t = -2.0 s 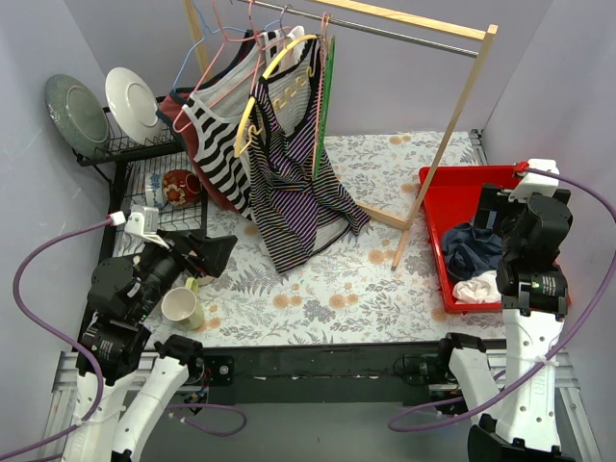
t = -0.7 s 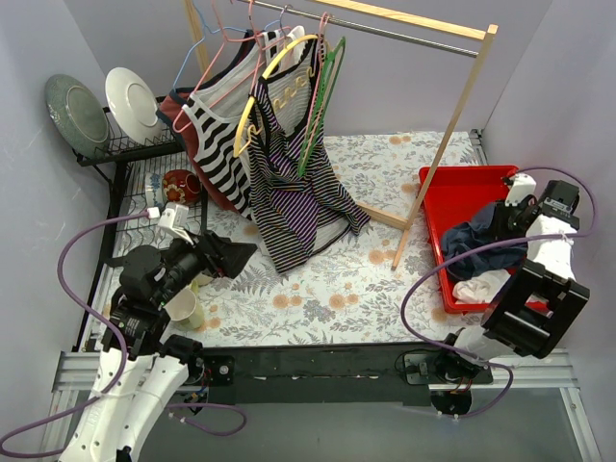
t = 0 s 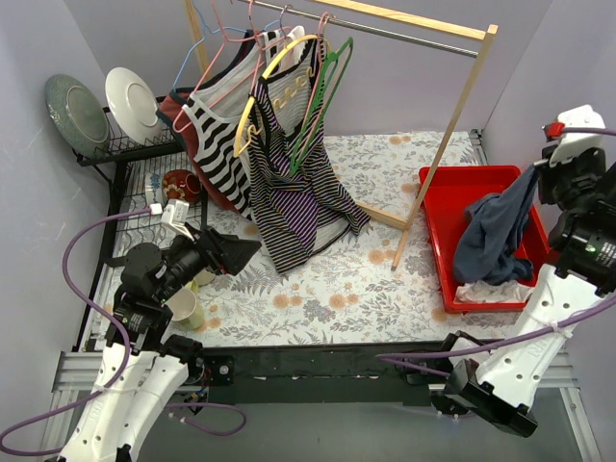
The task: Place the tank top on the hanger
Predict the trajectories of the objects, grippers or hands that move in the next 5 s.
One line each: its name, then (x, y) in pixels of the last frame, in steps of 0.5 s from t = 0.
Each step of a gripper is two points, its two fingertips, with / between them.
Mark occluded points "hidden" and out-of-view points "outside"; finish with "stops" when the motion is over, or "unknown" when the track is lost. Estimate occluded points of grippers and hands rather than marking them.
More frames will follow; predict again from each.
navy blue tank top: (494, 236) (474, 234) (449, 232) (423, 256) (397, 313) (397, 313) (397, 313) (397, 313) (397, 313) (396, 311) (395, 306)
robot's left gripper: (238, 236)/(260, 240) (246, 235)/(265, 242) (259, 237)/(272, 248) (262, 240)/(273, 251) (282, 258)/(293, 269) (355, 277)/(385, 295) (388, 262)/(411, 278) (399, 254)/(404, 257) (398, 254)/(404, 258) (398, 255)/(399, 255) (375, 248)/(376, 248)
robot's right gripper: (543, 161)/(543, 161) (533, 81)/(533, 81) (514, 67)/(514, 67) (473, 136)/(487, 116) (468, 168)/(488, 147) (438, 237)/(466, 228) (442, 241)/(472, 232) (441, 244)/(471, 235) stops

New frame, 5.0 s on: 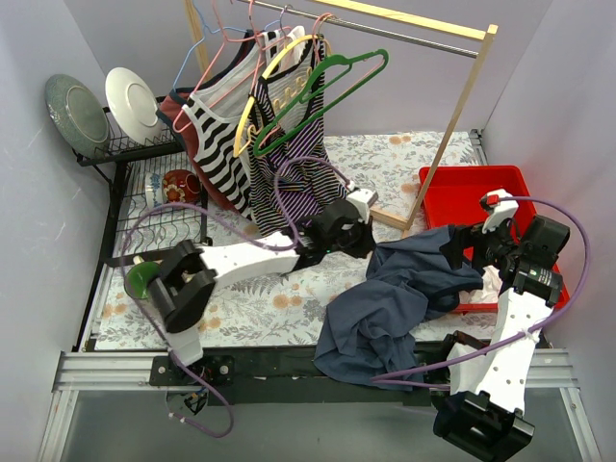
navy blue tank top: (395, 306) (373, 310) (359, 317) (353, 322) (353, 322) (353, 322) (355, 295) (350, 226) (337, 170) (325, 262) (326, 289)
robot's left gripper: (374, 245)/(375, 246) (316, 271)/(317, 272) (301, 330)/(302, 330) (283, 327)/(302, 326) (281, 295)/(306, 286) (296, 282)/(315, 269) (303, 250)/(305, 249) (292, 140)/(294, 139) (274, 101)/(275, 101) (298, 300)/(299, 300) (288, 303)/(301, 303)
robot's right gripper: (442, 246)/(473, 237) (429, 263)/(453, 247) (404, 282)/(413, 253) (382, 276)/(384, 247) (378, 262)/(378, 262) (381, 265)/(381, 265) (385, 229)/(385, 229) (411, 110)/(411, 110) (429, 86)/(429, 86) (394, 297)/(394, 297) (409, 300)/(408, 280)

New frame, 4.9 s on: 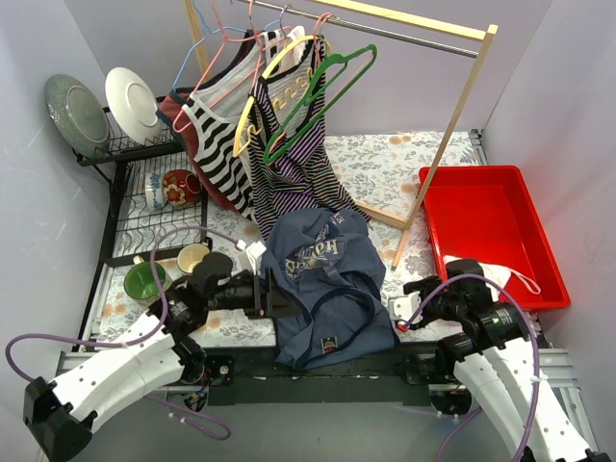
green plastic hanger: (321, 97) (321, 97) (321, 97) (321, 97) (320, 97) (320, 96) (324, 89) (331, 83) (336, 115) (333, 241) (351, 274)
robot's left gripper: (288, 313)/(301, 311) (278, 204)/(301, 216) (289, 106)/(326, 113) (283, 111)/(308, 114) (289, 117)/(303, 119) (300, 126)/(302, 126) (305, 124)/(307, 124) (302, 121)/(304, 121) (301, 148)/(303, 149) (290, 253)/(291, 254) (303, 282)/(303, 283)
robot's right gripper: (409, 304)/(407, 285) (385, 284)/(393, 253) (373, 278)/(381, 253) (373, 279)/(382, 254) (374, 278)/(383, 254) (374, 277)/(384, 254) (375, 277)/(384, 253) (375, 277)/(384, 253) (382, 277)/(389, 246) (389, 260)/(393, 220) (367, 272)/(365, 239)

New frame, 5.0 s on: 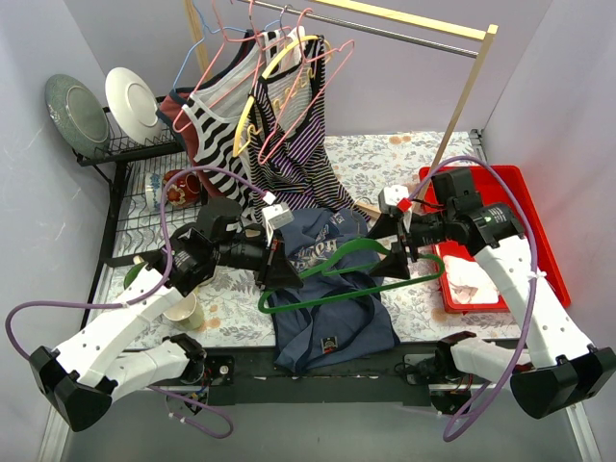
green plastic hanger: (352, 275) (372, 267) (405, 251) (409, 257) (406, 277) (405, 289) (398, 293) (385, 293) (363, 291) (345, 286) (346, 280)
robot's left gripper: (303, 282)/(304, 283) (302, 272)/(309, 282) (287, 313)/(305, 322) (298, 339)/(306, 344) (291, 303)/(292, 303) (287, 292)/(288, 292) (279, 280)/(280, 280) (278, 279)/(279, 279) (286, 279)/(287, 279) (281, 271)/(282, 271) (261, 254)/(290, 270)
robot's right gripper: (367, 272)/(364, 240) (369, 263)/(369, 263) (409, 245)/(409, 245) (409, 249)/(409, 249) (406, 271)/(406, 271) (405, 284)/(405, 284) (396, 294)/(396, 294) (388, 289)/(388, 288) (361, 280)/(361, 280) (354, 280)/(354, 280) (354, 271)/(354, 271)

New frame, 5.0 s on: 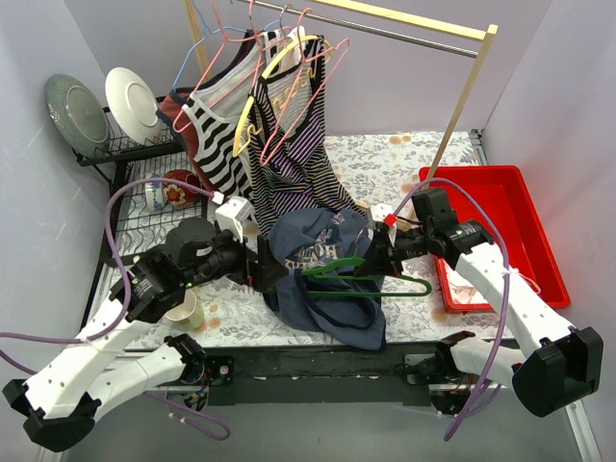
navy blue tank top: (326, 279) (326, 279) (326, 279) (325, 282) (324, 283) (324, 282) (324, 281) (324, 279) (323, 277) (323, 273) (329, 265)
green plastic hanger: (346, 279) (344, 287) (343, 286) (332, 296) (327, 304) (324, 296) (321, 285) (316, 268) (312, 251) (307, 244) (312, 253)
robot's left gripper: (260, 257)/(289, 270) (306, 259)/(312, 292) (318, 286)/(320, 307) (310, 299)/(311, 301) (302, 311)/(302, 313) (304, 305)/(304, 307) (302, 301)/(303, 303) (297, 283)/(299, 284) (298, 270)/(299, 271) (290, 264)/(291, 265) (291, 277)/(293, 278)
robot's right gripper: (354, 271)/(353, 270) (354, 278)/(354, 278) (353, 276)/(353, 276) (359, 282)/(356, 265) (360, 264)/(352, 228) (338, 275)/(333, 264) (350, 263)/(348, 230) (379, 278)/(383, 247) (358, 313)/(361, 286) (376, 288)/(382, 273) (397, 229)/(397, 229)

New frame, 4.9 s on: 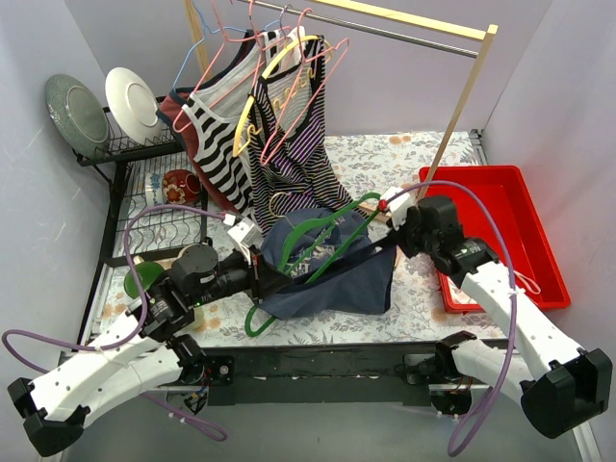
navy blue tank top: (329, 266) (330, 262) (331, 261) (334, 256) (336, 252) (332, 248) (341, 204) (348, 174) (353, 168) (353, 167) (354, 163)
green plastic hanger: (312, 252) (317, 260) (320, 260) (317, 259) (322, 257) (323, 226) (342, 153) (347, 103) (358, 94) stops
robot's left gripper: (291, 276)/(293, 278) (294, 281)/(295, 282) (295, 280)/(296, 282) (293, 274)/(295, 276) (304, 274)/(306, 275) (301, 244)/(303, 246) (320, 179)/(322, 180) (331, 125)/(333, 126) (343, 115)/(345, 116) (345, 116)/(347, 116) (344, 110)/(346, 110)
robot's right gripper: (396, 236)/(396, 236) (399, 217)/(399, 217) (399, 215)/(399, 215) (404, 207)/(404, 207) (391, 195)/(391, 195) (407, 227)/(434, 196) (413, 235)/(443, 210) (412, 240)/(442, 216) stops

